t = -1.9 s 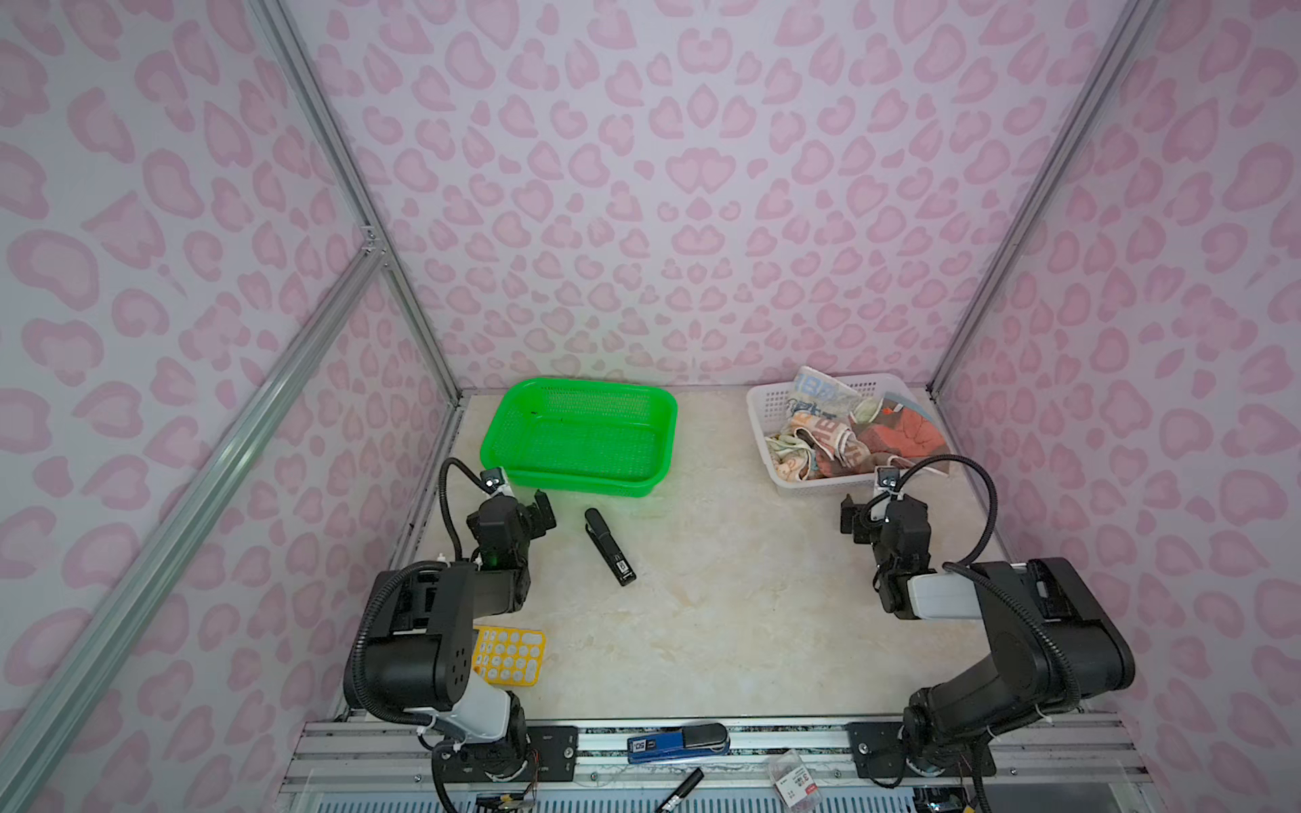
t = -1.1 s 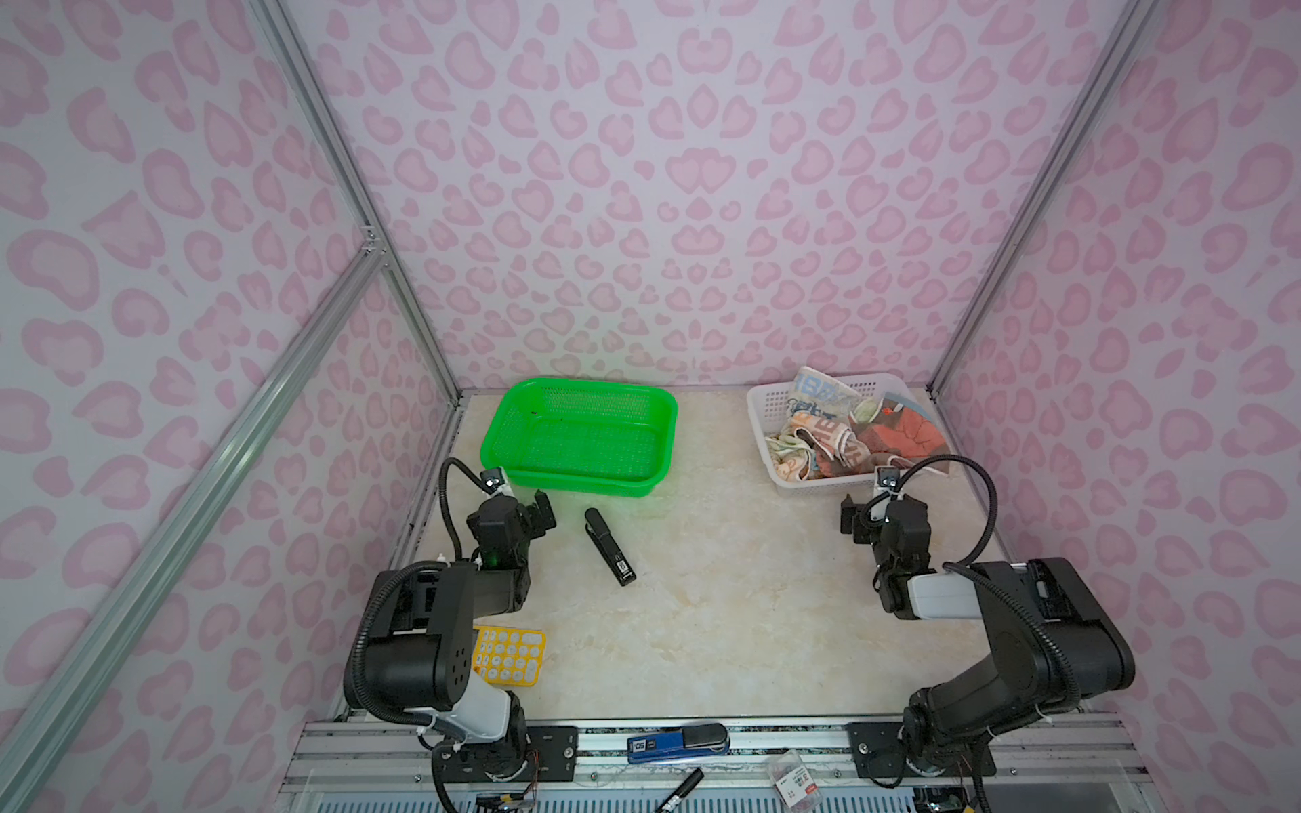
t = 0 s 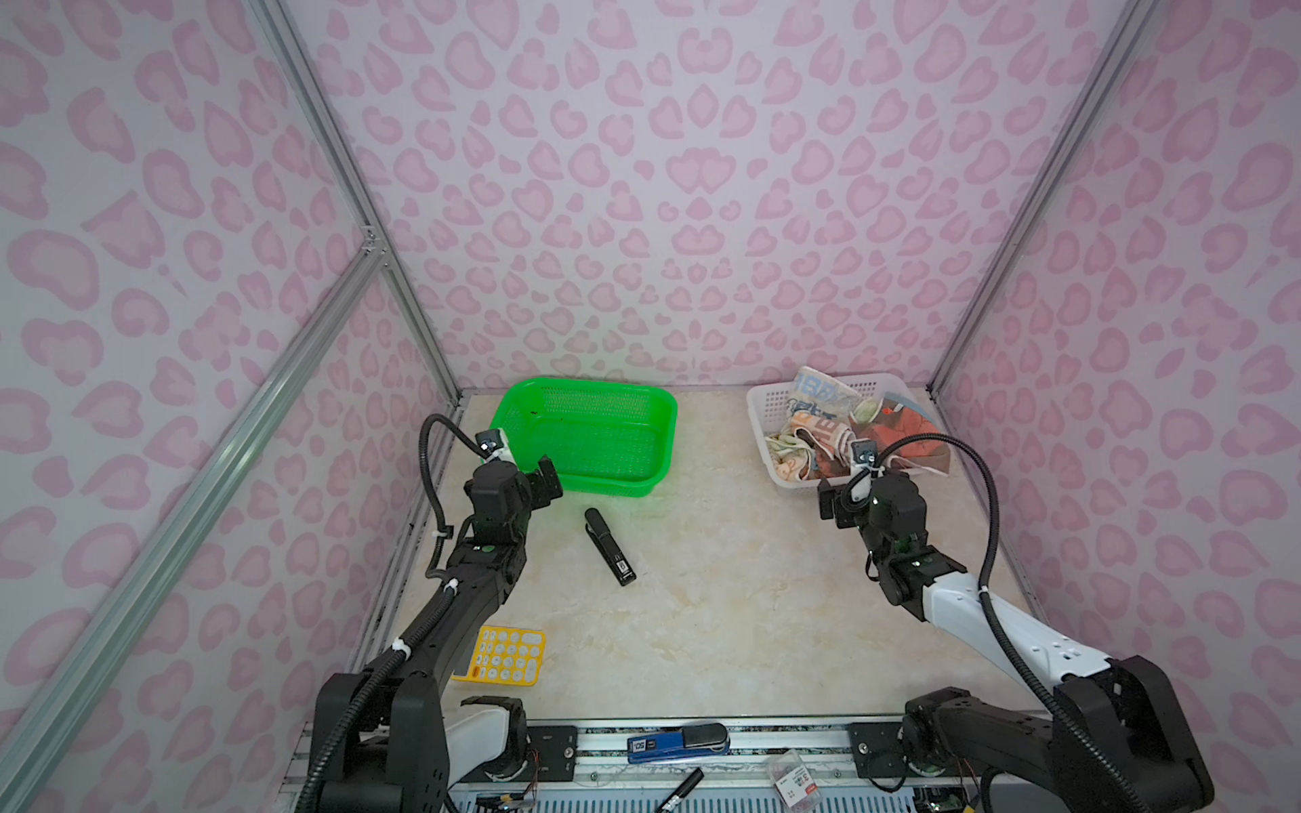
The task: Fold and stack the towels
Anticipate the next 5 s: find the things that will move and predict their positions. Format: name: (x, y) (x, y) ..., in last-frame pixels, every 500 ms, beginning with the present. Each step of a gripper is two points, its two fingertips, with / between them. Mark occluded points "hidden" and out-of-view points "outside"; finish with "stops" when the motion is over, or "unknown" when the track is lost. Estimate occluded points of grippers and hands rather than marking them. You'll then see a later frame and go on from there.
orange and brown bear towel: (903, 433) (903, 433) (929, 427) (945, 424) (951, 423) (951, 423) (951, 423) (935, 422) (906, 416) (872, 402) (806, 399)
white plastic basket: (848, 431) (848, 431) (876, 421) (891, 418) stops
pile of pale printed towels: (823, 427) (829, 425) (856, 417) (870, 417) (876, 417) (876, 417) (876, 419) (878, 422) (882, 423) (886, 420) hidden
robot's left gripper: (497, 473)/(548, 459) (596, 469)/(645, 471) (610, 473)/(659, 478) (612, 474)/(661, 480) (617, 475)/(666, 483) (623, 477)/(671, 486) (628, 479)/(676, 488) (631, 481)/(678, 492) (627, 483)/(675, 495) (621, 485)/(669, 497) (601, 476)/(653, 484)
robot's right gripper: (825, 477)/(878, 469) (757, 451)/(805, 436) (790, 438)/(837, 432) (813, 406)/(863, 402) (850, 417)/(889, 419) (849, 416)/(877, 420) (847, 411)/(863, 414) (858, 395)/(858, 395) (883, 347)/(884, 347) (864, 302)/(865, 302) (772, 314)/(773, 314)

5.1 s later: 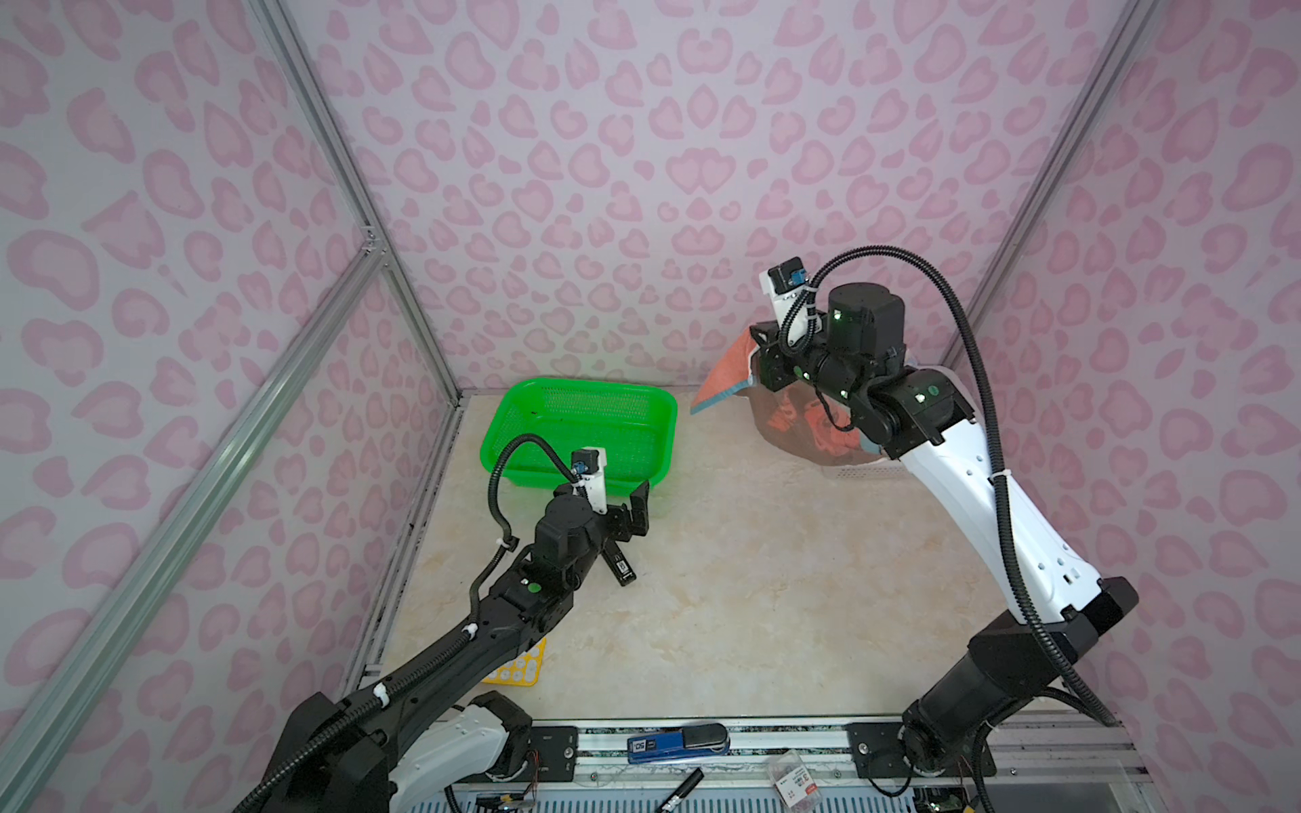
orange and brown bear towel: (793, 402) (752, 429) (703, 478) (705, 500) (705, 508) (738, 539) (736, 539) (730, 537) (730, 537) (739, 539) (749, 541)
robot's left gripper: (595, 477)/(647, 484) (590, 490)/(642, 502) (612, 471)/(661, 493) (636, 450)/(682, 475) (648, 438)/(693, 467) (636, 436)/(684, 462) (635, 449)/(682, 473) (628, 461)/(675, 483) (630, 463)/(676, 486) (639, 463)/(678, 496) (688, 483)/(714, 528)
robot's right gripper: (752, 329)/(753, 329) (702, 368)/(702, 368) (707, 379)/(707, 379) (717, 396)/(717, 396) (737, 437)/(737, 437) (813, 551)/(822, 551) (795, 563)/(830, 557) (774, 583)/(793, 578) (783, 579)/(787, 578) (789, 560)/(790, 560) (805, 546)/(805, 546)

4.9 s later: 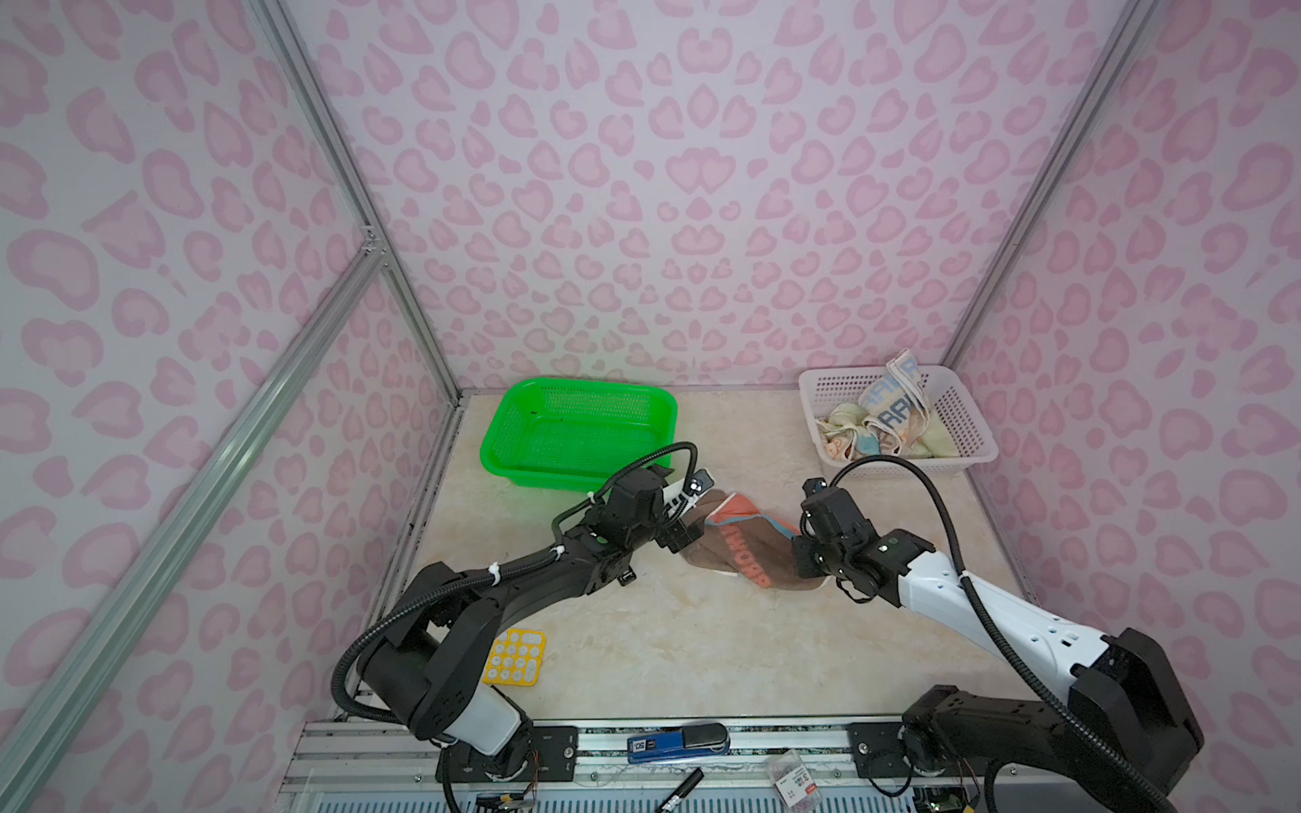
orange and brown bear towel: (748, 541) (754, 544) (758, 547) (755, 540) (741, 506) (750, 444) (749, 439) (734, 509) (737, 497) (735, 498) (729, 513)
robot's left gripper: (675, 474)/(704, 517) (710, 484)/(730, 527) (713, 499)/(726, 529) (720, 509)/(721, 510) (716, 436)/(717, 437) (704, 359)/(706, 360) (680, 369)/(682, 371) (679, 393)/(681, 394) (686, 376)/(688, 377) (687, 402)/(689, 403) (678, 460)/(680, 460)
robot's right gripper: (804, 547)/(804, 547) (811, 546)/(811, 546) (816, 545)/(817, 545) (818, 542)/(819, 542) (818, 481)/(818, 481) (837, 358)/(837, 358) (836, 373)/(836, 372) (836, 404)/(836, 404) (816, 401)/(817, 400) (800, 424)/(800, 424) (783, 479)/(783, 478)

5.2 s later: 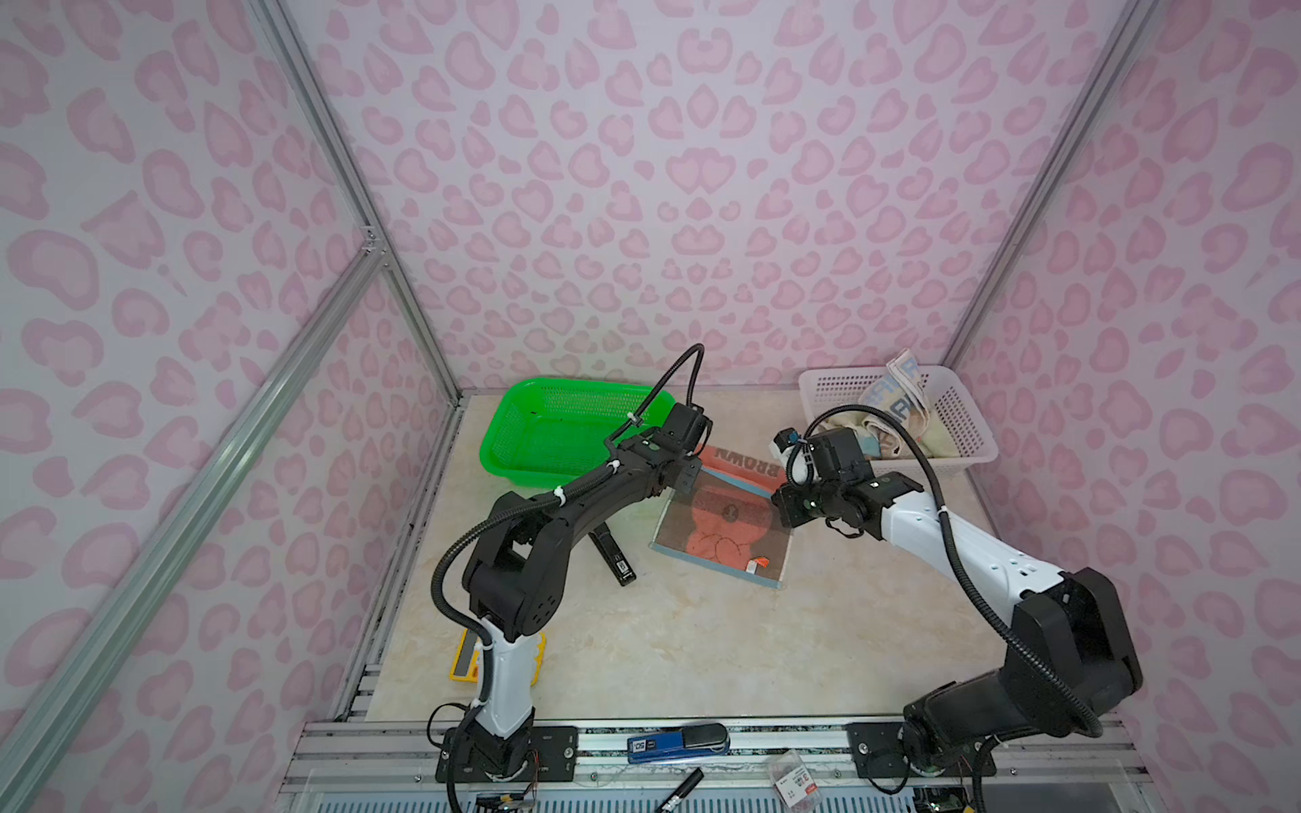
orange and brown bear towel: (728, 516) (728, 521) (726, 526) (729, 531) (732, 537) stops
robot's left gripper: (671, 463)/(673, 464) (667, 489)/(669, 490) (663, 517)/(665, 518) (642, 523)/(664, 533) (638, 491)/(687, 509) (660, 489)/(706, 507) (661, 490)/(706, 509) (669, 477)/(714, 498) (668, 481)/(713, 503) (692, 461)/(735, 481) (693, 474)/(735, 494)
robot's right gripper: (776, 499)/(776, 499) (776, 530)/(776, 530) (762, 574)/(762, 574) (749, 603)/(759, 598) (770, 560)/(789, 556) (810, 514)/(830, 519) (803, 504)/(814, 507) (805, 516)/(818, 519) (800, 514)/(815, 516) (802, 522)/(811, 523) (809, 539)/(809, 539)

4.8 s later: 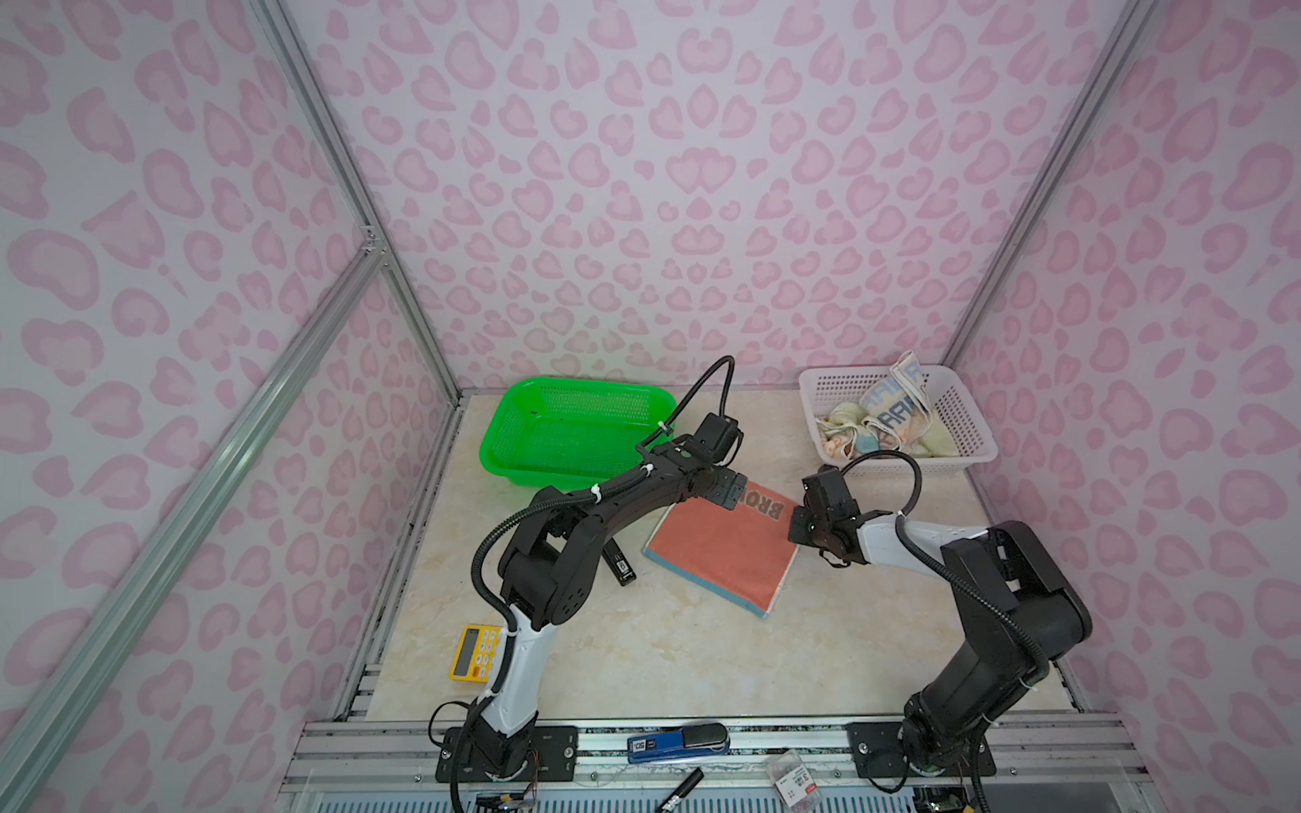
orange and brown bear towel: (728, 539) (738, 554) (742, 557) (740, 555) (740, 554) (740, 552) (742, 554) (746, 559) (740, 562) (730, 569) (724, 581)
robot's left gripper: (692, 470)/(734, 490) (695, 478)/(736, 499) (718, 464)/(756, 484) (724, 469)/(752, 484) (729, 477)/(750, 488) (742, 481)/(748, 484) (743, 486)/(744, 487) (734, 481)/(736, 482) (717, 473)/(718, 473) (698, 512)/(700, 512) (684, 532)/(685, 533)
robot's right gripper: (804, 527)/(804, 528) (817, 563)/(827, 566) (832, 553)/(851, 559) (827, 552)/(846, 557) (822, 552)/(840, 558) (825, 549)/(827, 549) (830, 551)/(831, 551) (836, 527)/(838, 527) (817, 539)/(818, 539) (802, 568)/(803, 568) (783, 598)/(784, 597)

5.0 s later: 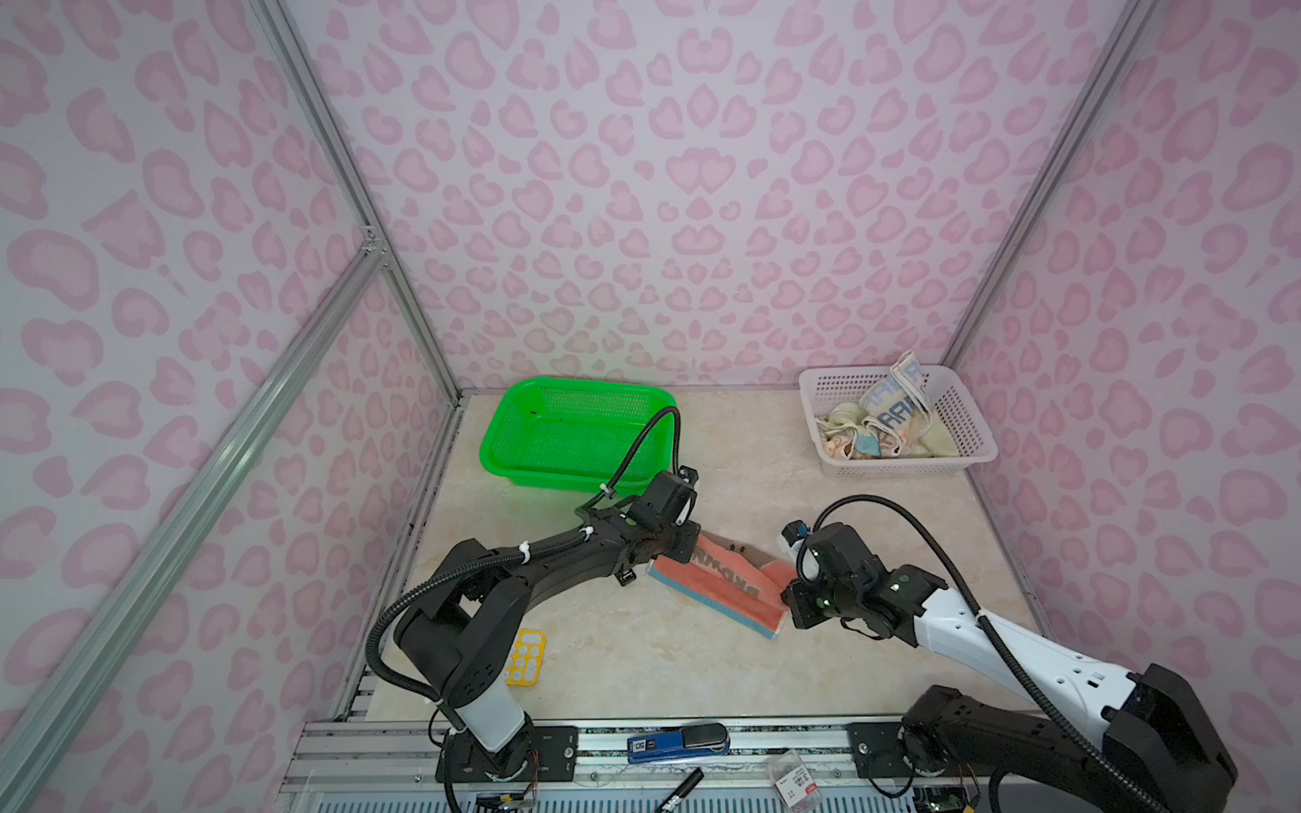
orange and brown bear towel: (724, 581) (722, 585) (722, 585) (726, 585) (749, 575) (752, 575) (750, 573) (746, 571) (747, 558) (738, 505) (689, 449)
robot's left gripper: (684, 532)/(685, 533) (668, 554)/(681, 560) (656, 536)/(686, 550) (655, 515)/(699, 536) (663, 526)/(704, 546) (669, 540)/(711, 550) (665, 567)/(706, 572) (684, 564)/(707, 566) (697, 560)/(700, 560) (707, 482)/(709, 483) (655, 420)/(658, 421)
robot's right gripper: (783, 598)/(784, 597) (771, 630)/(772, 629) (762, 622)/(779, 615) (757, 612)/(774, 609) (794, 561)/(815, 557) (770, 561)/(790, 556) (753, 598)/(772, 594) (746, 592)/(765, 589) (749, 591)/(770, 587) (790, 560)/(822, 558) (785, 571)/(815, 567)

